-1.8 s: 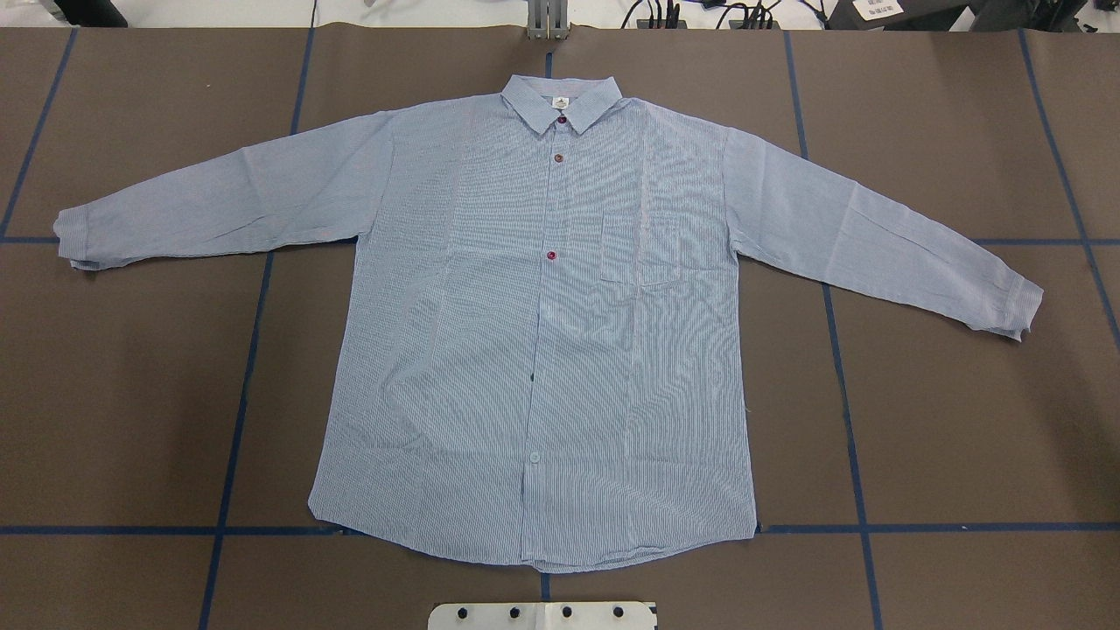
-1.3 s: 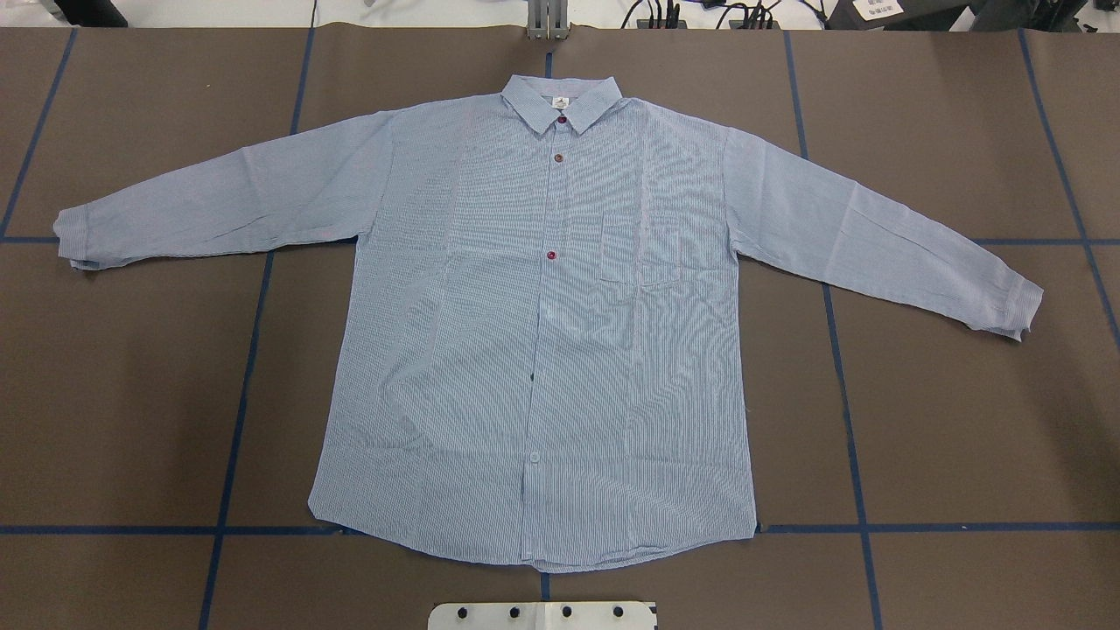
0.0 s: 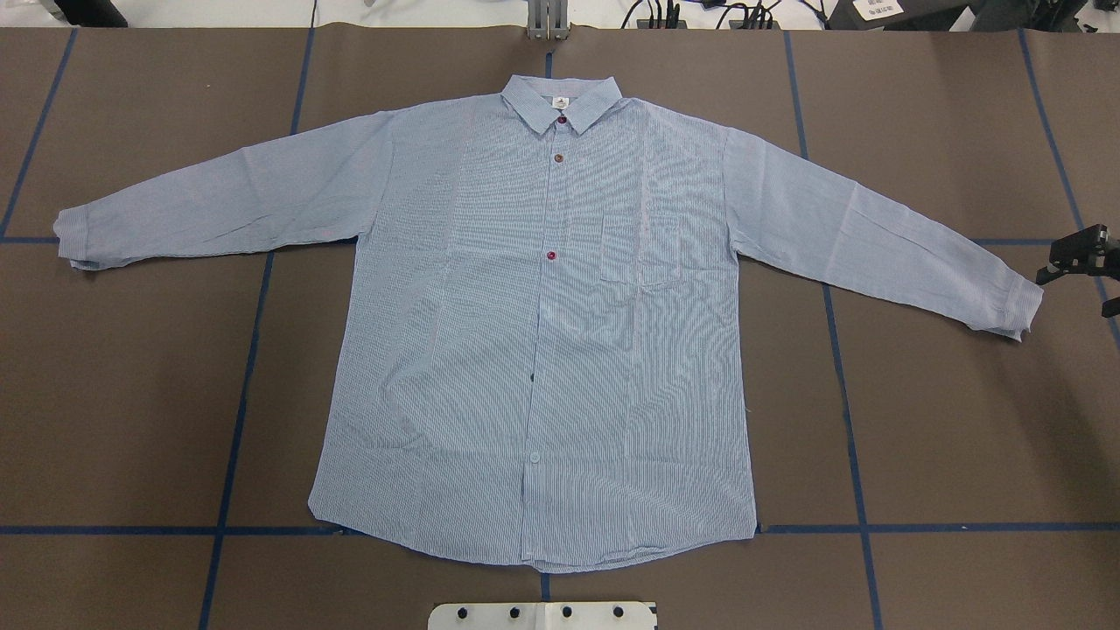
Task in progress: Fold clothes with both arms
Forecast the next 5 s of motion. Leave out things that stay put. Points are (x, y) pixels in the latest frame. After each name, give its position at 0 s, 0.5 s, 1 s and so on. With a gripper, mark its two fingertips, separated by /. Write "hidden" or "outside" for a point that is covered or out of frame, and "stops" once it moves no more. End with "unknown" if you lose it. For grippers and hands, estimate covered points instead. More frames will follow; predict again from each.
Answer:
light blue striped shirt: (544, 311) (544, 311) (544, 311) (543, 311) (541, 311) (536, 311) (521, 313) (516, 315) stops
robot's right gripper: (1040, 280)/(1102, 309) (1003, 291)/(1060, 323) (993, 308)/(1045, 338) (997, 315)/(1029, 335) (998, 307)/(999, 307) (897, 239)/(898, 239) (691, 192)/(691, 193) (551, 172)/(551, 172) (483, 169)/(484, 169) (459, 176)/(460, 177) (423, 171)/(457, 186)

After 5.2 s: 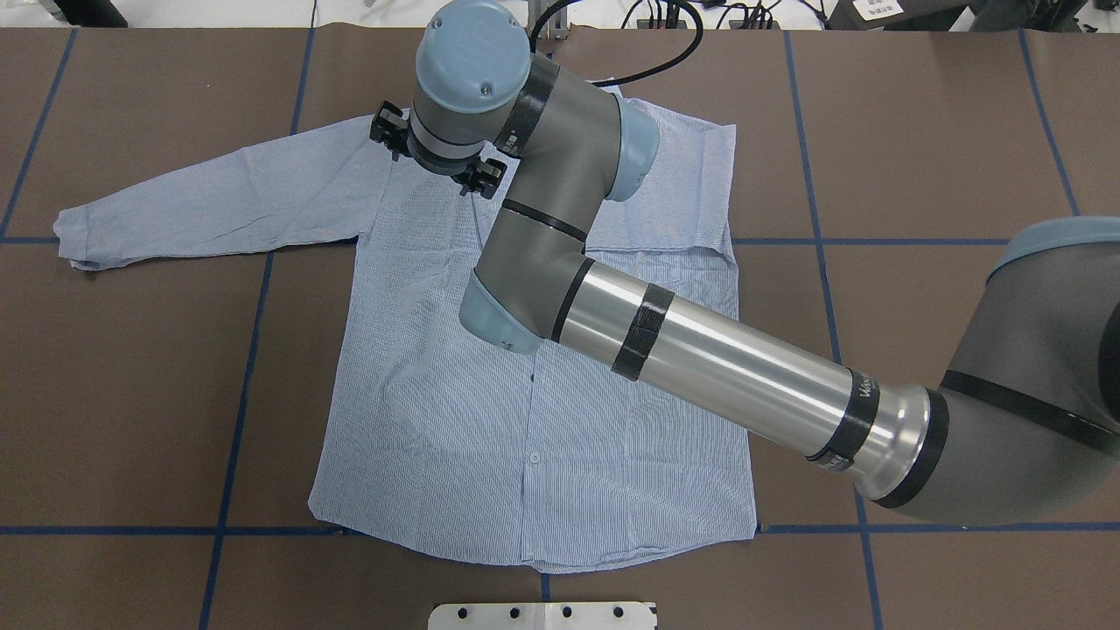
light blue striped shirt: (511, 317) (511, 317) (511, 317) (511, 317) (511, 317) (511, 317) (515, 317) (526, 321) (537, 328) (544, 333) (546, 334)
robot's left gripper: outside outside/(6, 156) outside/(38, 188) (15, 231)/(66, 224) (42, 255)/(84, 249) (65, 258)/(75, 256) (108, 213)/(108, 213) (247, 124)/(248, 124) (471, 168)/(471, 168) (602, 181)/(603, 181) (636, 203)/(636, 203)
robot's right gripper: (405, 157)/(463, 187) (525, 159)/(585, 197) (666, 145)/(726, 187) (696, 142)/(755, 184) (697, 145)/(755, 187) (695, 144)/(754, 186) (695, 141)/(755, 183) (735, 138)/(795, 175) (816, 151)/(879, 181) (881, 161)/(947, 186) (888, 163)/(954, 188)

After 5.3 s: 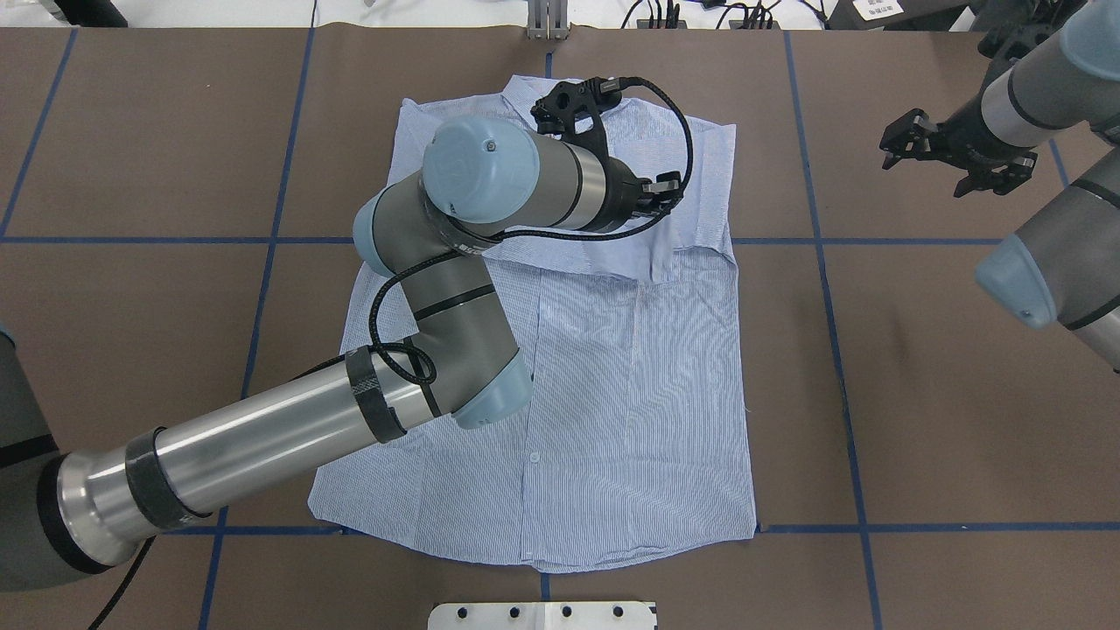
robot's left gripper: (654, 209)/(667, 206) (658, 204)/(719, 187) (588, 233)/(657, 218) (456, 270)/(521, 268) (412, 282)/(478, 281) (405, 274)/(472, 272) (404, 273)/(471, 271) (399, 275)/(466, 273) (396, 276)/(463, 274) (393, 274)/(460, 272) (386, 277)/(453, 270)
robot's right gripper: (889, 164)/(955, 189) (887, 164)/(953, 190) (847, 244)/(913, 277) (752, 375)/(813, 418) (731, 487)/(782, 532) (731, 509)/(776, 551) (734, 515)/(766, 544) (732, 517)/(762, 545) (734, 520)/(761, 543) (737, 523)/(756, 540) (746, 530)/(746, 530)

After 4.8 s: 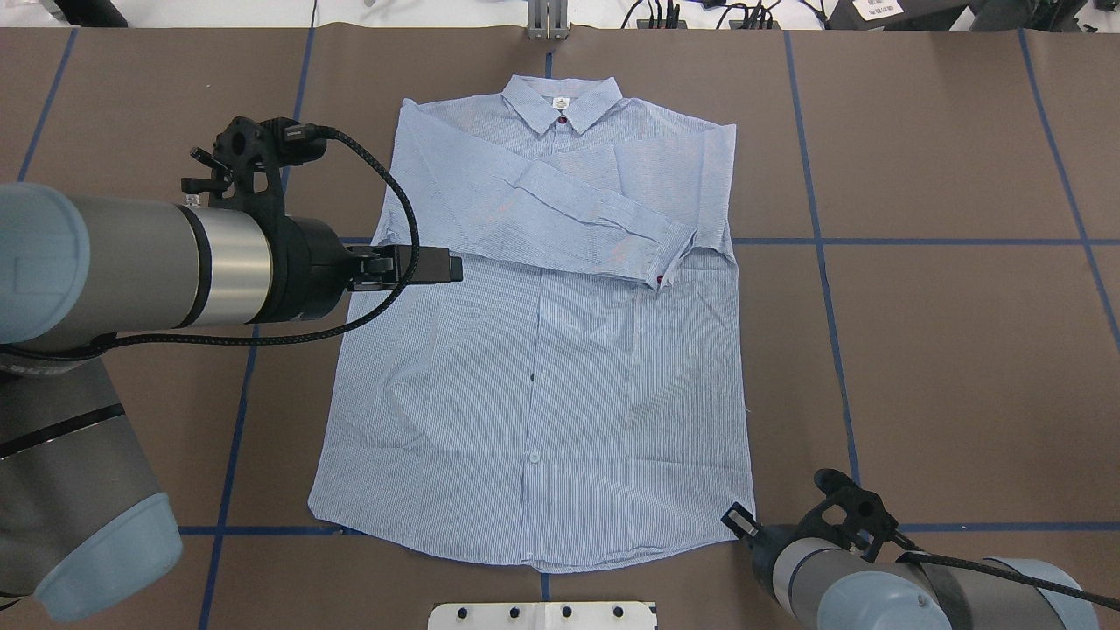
robot's left gripper: (390, 274)/(457, 270) (352, 300)/(416, 288) (267, 387)/(330, 376) (262, 427)/(323, 414) (272, 447)/(330, 434) (292, 481)/(345, 469) (309, 493)/(354, 483) (313, 502)/(355, 494) (317, 510)/(355, 503) (319, 516)/(354, 509) (334, 517)/(341, 515)
robot's right gripper: (742, 528)/(750, 535) (743, 528)/(743, 528) (740, 527)/(740, 528) (750, 527)/(750, 527) (773, 529)/(773, 529) stops

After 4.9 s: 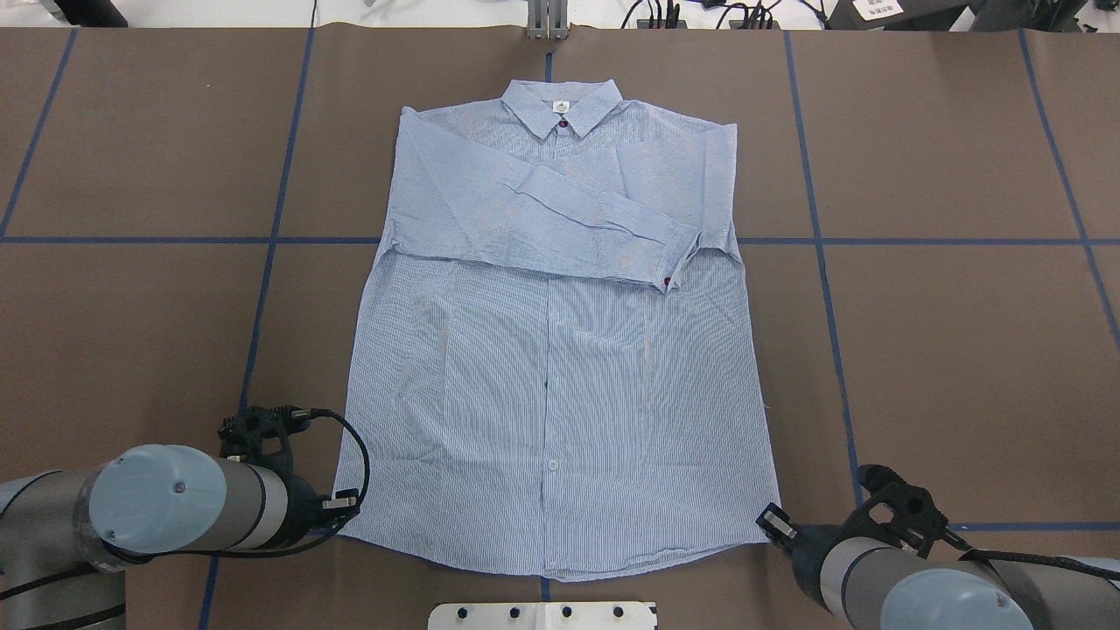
light blue striped shirt: (558, 341) (560, 349) (559, 334) (557, 315) (557, 293) (559, 263) (562, 245) (564, 233) (562, 225) (558, 219) (555, 213)
robot's left gripper: (329, 517)/(345, 514) (342, 531)/(343, 531) (352, 538)/(353, 538) (350, 471)/(350, 471) (309, 370)/(309, 369) (324, 312)/(325, 311) (352, 241)/(352, 240) (366, 193)/(366, 193) (386, 155)/(387, 155) (373, 136)/(374, 136) (380, 133)/(380, 132)
robot's right gripper: (777, 534)/(778, 535) (777, 531)/(777, 532) (794, 522)/(794, 522) (782, 460)/(783, 460) (791, 388)/(791, 389) (800, 325)/(800, 326) (771, 254)/(771, 254) (780, 194)/(781, 194) (760, 147)/(760, 148) (739, 129)/(739, 129) (735, 129)/(735, 129)

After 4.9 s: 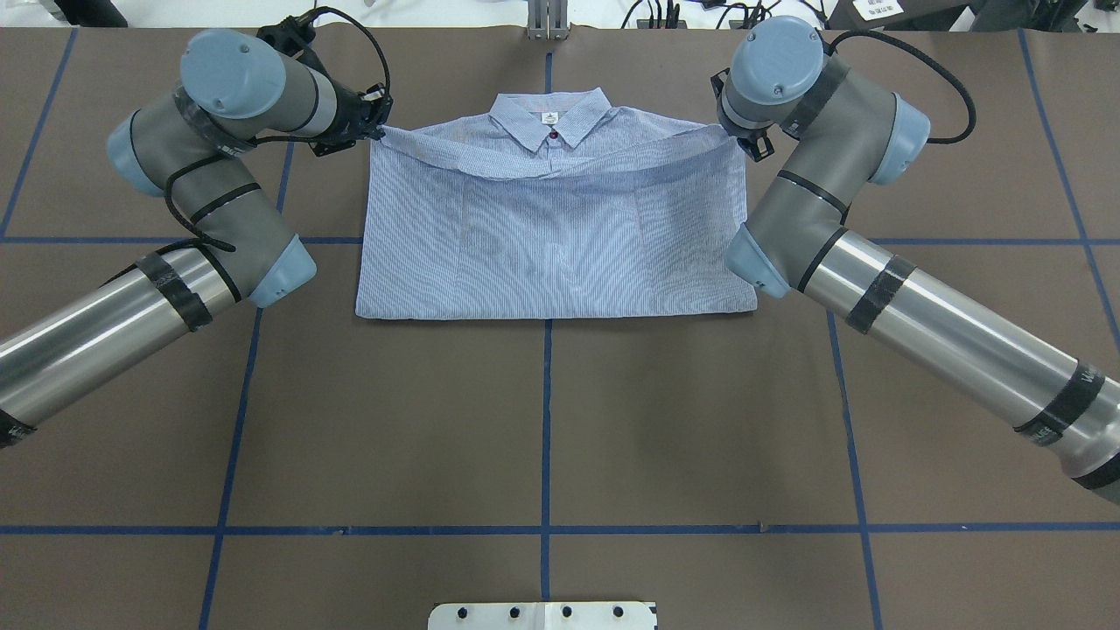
light blue striped shirt: (555, 214) (555, 212) (555, 212) (555, 212) (555, 212) (555, 212) (555, 212) (555, 212) (555, 212) (555, 212) (584, 238)
robot's left gripper: (378, 133)/(378, 133) (387, 133)/(387, 133) (387, 133)/(387, 133) (384, 131)/(386, 130) (364, 127)/(377, 119) (354, 111)/(367, 103) (354, 106)/(367, 98) (351, 107)/(364, 99) stops
robot's right gripper: (734, 128)/(734, 128) (736, 129)/(736, 129) (738, 128)/(739, 128) (734, 127)/(736, 129) (723, 102)/(741, 134) (724, 103)/(745, 144) (736, 206)/(762, 246) (739, 262)/(764, 300) (741, 275)/(766, 312) (745, 291)/(748, 295) (752, 301)/(753, 302)

